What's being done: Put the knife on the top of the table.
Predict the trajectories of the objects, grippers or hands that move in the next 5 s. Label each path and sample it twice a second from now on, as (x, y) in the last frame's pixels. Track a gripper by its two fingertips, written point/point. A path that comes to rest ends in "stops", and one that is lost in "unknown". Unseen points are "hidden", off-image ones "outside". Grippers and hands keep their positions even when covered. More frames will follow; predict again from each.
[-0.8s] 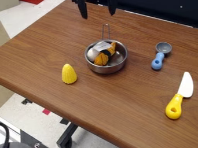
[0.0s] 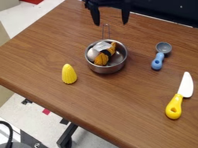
toy knife with yellow handle: (180, 95) (180, 95) (180, 95) (180, 95) (180, 95) (180, 95) (174, 88) (165, 77) (149, 56) (128, 32) (113, 20)
black robot gripper: (97, 26)/(125, 24) (116, 48)/(145, 50) (134, 71)/(165, 76) (151, 92)/(183, 101) (154, 101)/(186, 110) (155, 105)/(187, 113) (152, 99)/(176, 106) (145, 88)/(162, 94) (128, 66)/(145, 72) (110, 41)/(125, 45) (97, 30)/(111, 32)

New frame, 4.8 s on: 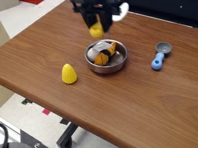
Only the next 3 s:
toy knife with yellow handle: (110, 19) (119, 21) (128, 22) (134, 25) (134, 33) (133, 41) (133, 43)
black robot gripper: (92, 29)/(106, 32) (105, 31)/(118, 32) (118, 33)/(131, 33) (128, 36)/(141, 34) (126, 42)/(143, 40) (125, 48)/(146, 46) (128, 39)/(153, 36)

